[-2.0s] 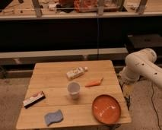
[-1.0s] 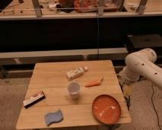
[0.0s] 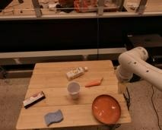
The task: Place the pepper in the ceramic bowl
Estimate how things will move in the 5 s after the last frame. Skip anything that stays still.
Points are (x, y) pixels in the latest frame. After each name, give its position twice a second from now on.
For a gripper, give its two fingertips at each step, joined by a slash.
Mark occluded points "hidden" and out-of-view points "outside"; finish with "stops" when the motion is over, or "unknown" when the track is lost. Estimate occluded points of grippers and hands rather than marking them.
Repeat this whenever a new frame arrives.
robot's right gripper: (120, 92)/(115, 74) (115, 90)/(110, 72) (113, 88)/(108, 71) (111, 87)/(106, 70) (109, 86)/(102, 70) (107, 86)/(100, 71) (106, 85)/(97, 71) (105, 86)/(95, 72) (105, 86)/(94, 73) (103, 86)/(93, 74) (103, 87)/(92, 74)

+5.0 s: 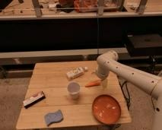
robot's right gripper: (103, 87)/(92, 74) (102, 87)/(92, 75) (101, 87)/(92, 75) (101, 88)/(91, 75) (100, 88)/(91, 75) (99, 88)/(90, 76) (99, 88)/(90, 76) (98, 88)/(89, 76) (98, 88)/(89, 76) (97, 88)/(88, 76) (96, 88)/(87, 76)

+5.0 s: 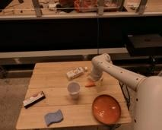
orange pepper: (94, 83) (94, 83) (94, 83) (92, 82) (91, 80) (91, 79) (93, 79) (95, 82) (97, 84) (100, 87) (102, 89)
robot's right gripper: (96, 88)/(87, 76) (95, 88)/(87, 76) (94, 88)/(86, 77) (92, 85)/(87, 79) (90, 81)/(89, 80) (89, 80)/(88, 78) (92, 80)/(90, 78) (94, 83)/(92, 81) (96, 85)/(94, 83) (100, 88)/(98, 85) (101, 90)/(100, 88)

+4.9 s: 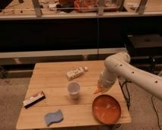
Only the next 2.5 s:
orange pepper: (102, 89) (103, 92) (103, 93) (103, 94) (103, 95) (103, 96)
robot's right gripper: (101, 90)/(99, 87) (102, 92)/(100, 90) (102, 94)/(100, 91) (102, 95)/(101, 93) (102, 96)/(101, 94) (102, 97)/(100, 94)

